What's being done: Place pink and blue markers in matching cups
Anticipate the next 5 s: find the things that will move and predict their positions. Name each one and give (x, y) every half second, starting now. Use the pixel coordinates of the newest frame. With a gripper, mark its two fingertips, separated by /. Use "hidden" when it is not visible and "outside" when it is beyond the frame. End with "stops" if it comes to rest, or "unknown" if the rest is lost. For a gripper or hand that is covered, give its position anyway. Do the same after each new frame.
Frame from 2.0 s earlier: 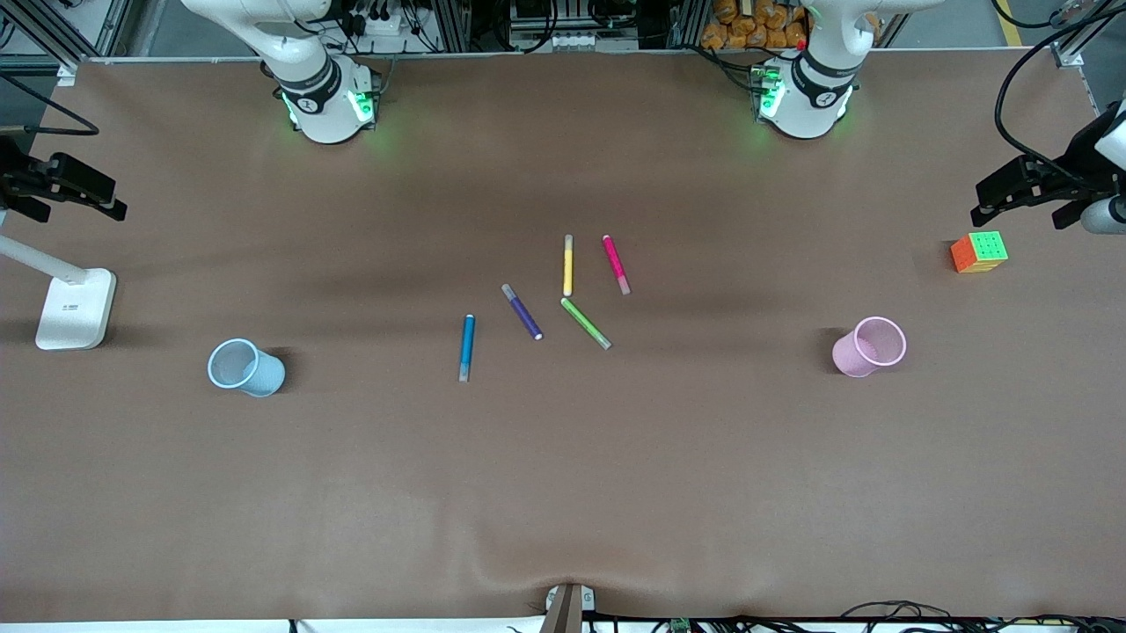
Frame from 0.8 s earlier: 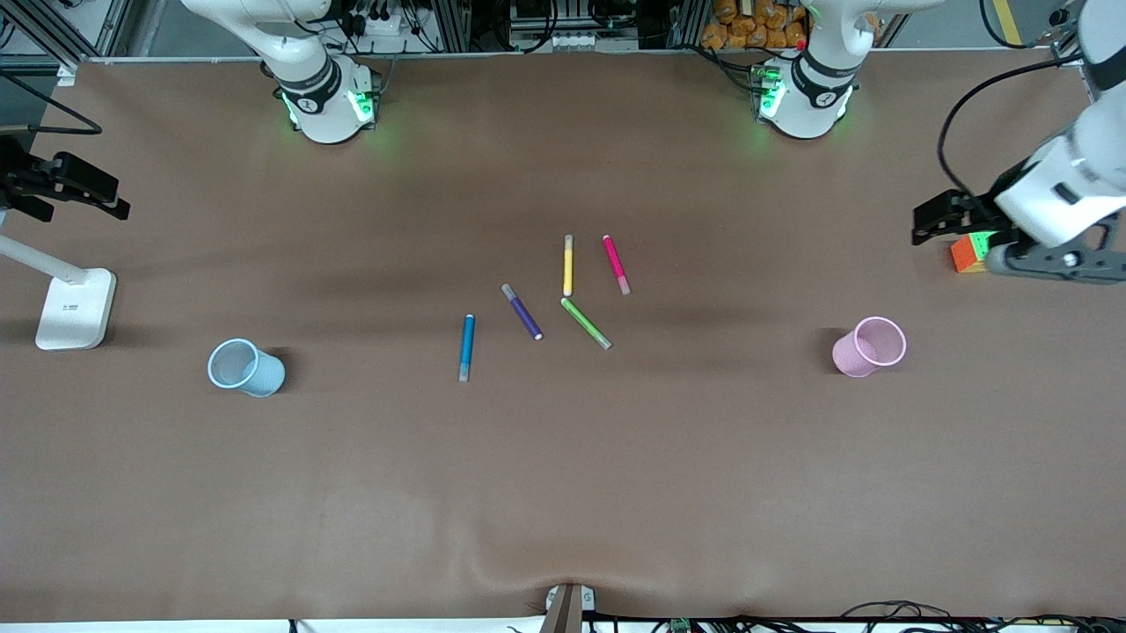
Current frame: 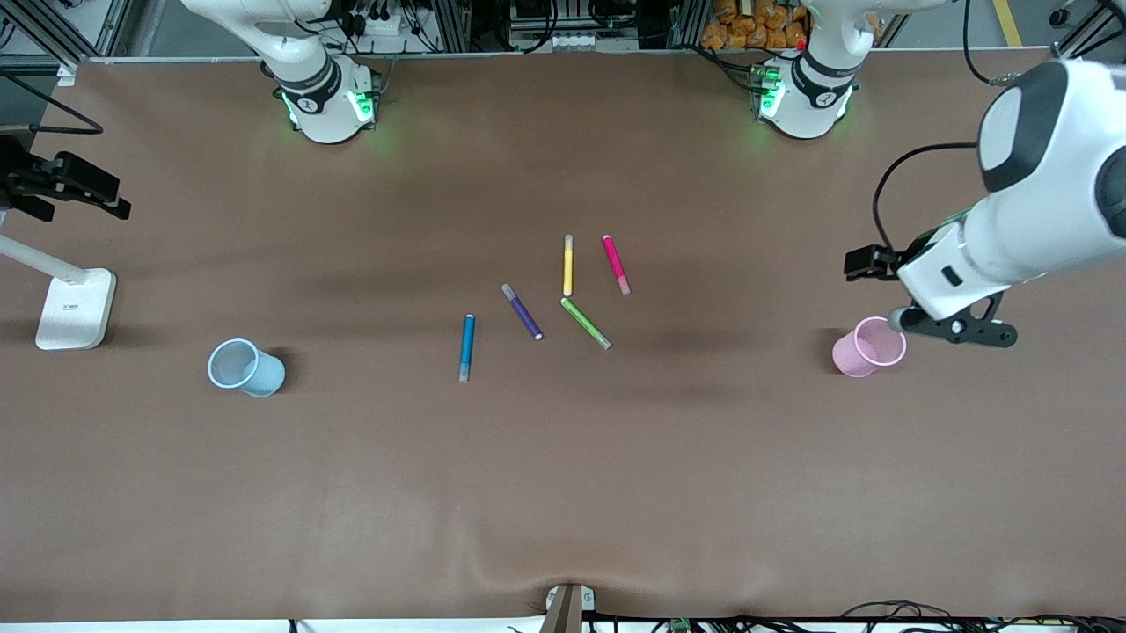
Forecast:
pink marker: (616, 264) (616, 264) (616, 264) (616, 264) (616, 264) (616, 264) (616, 264) (616, 264) (616, 264) (617, 267) (656, 281)
robot's left gripper: (851, 278)/(915, 288) (800, 291)/(860, 290) (759, 296)/(816, 286) (717, 297)/(768, 284) (673, 301)/(719, 288) (623, 289)/(665, 272) (611, 287)/(647, 270) (617, 289)/(641, 277) (619, 291)/(636, 283) (625, 293)/(632, 290) (666, 307)/(673, 303)

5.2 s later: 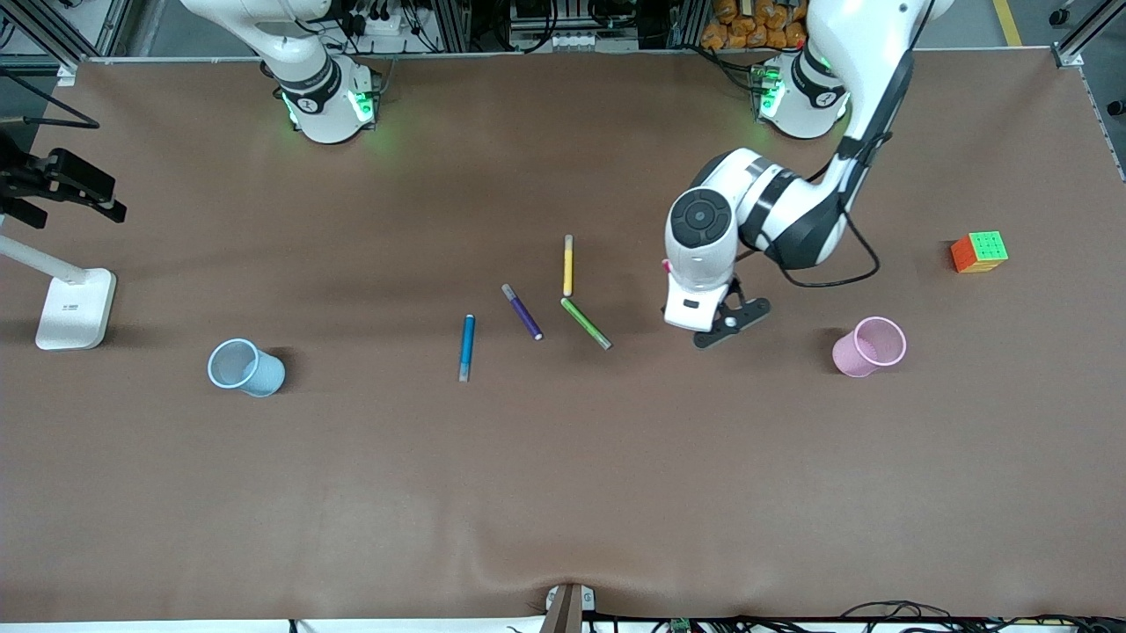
robot's left gripper: (700, 315)/(707, 311) (802, 350)/(812, 346) (878, 374)/(888, 371) (915, 395)/(927, 391) (916, 395)/(927, 392) (903, 388)/(914, 385) (901, 384)/(911, 381) (899, 381)/(910, 378) (878, 386)/(931, 368) stops
robot's right gripper: (47, 221)/(121, 216) (54, 222)/(128, 215) (163, 251)/(227, 237) (226, 299)/(287, 283) (294, 329)/(352, 315) (352, 341)/(408, 330) (388, 358)/(440, 352) (411, 375)/(460, 369) (433, 364)/(480, 361) stops

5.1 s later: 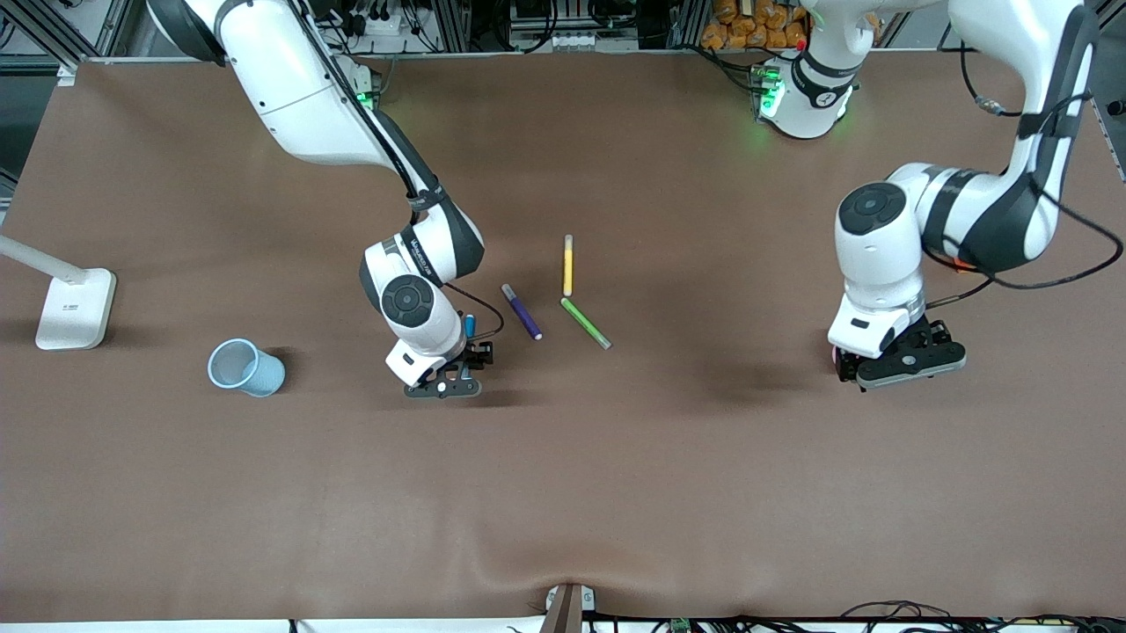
blue marker: (466, 348) hidden hidden (269, 362) (231, 368) (199, 368) (195, 366) (211, 363) (228, 362) (239, 366) (244, 368)
robot's left gripper: (869, 388)/(930, 373) (882, 338)/(947, 324) (929, 261)/(1003, 255) (965, 201)/(1045, 204) (955, 218)/(1030, 224) (970, 219)/(1049, 223) (973, 219)/(1051, 222) stops
robot's right gripper: (446, 367)/(480, 365) (452, 375)/(461, 374) (392, 397)/(401, 394) (299, 391)/(308, 385) (237, 391)/(244, 383) (202, 374)/(207, 364) (201, 372)/(204, 361) (218, 372)/(220, 361) (235, 361)/(237, 351) (239, 371)/(242, 342) (195, 375)/(203, 324)

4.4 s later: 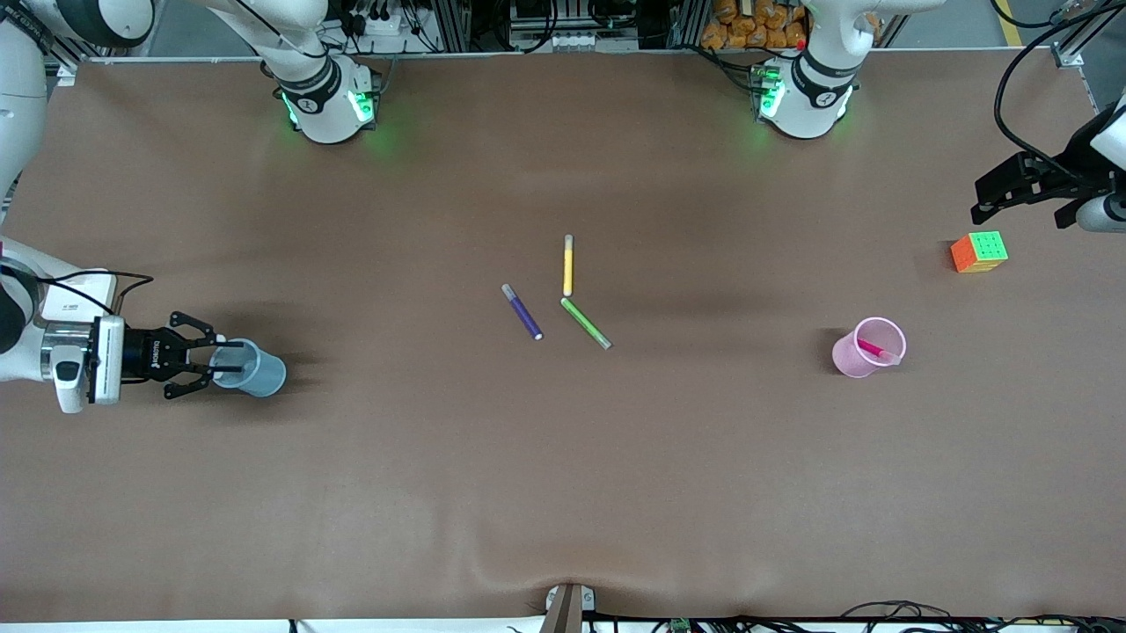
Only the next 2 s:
robot's right gripper: (241, 367)/(243, 346) (208, 376)/(214, 325) (129, 376)/(152, 326) (73, 348)/(121, 304) (55, 280)/(127, 255)

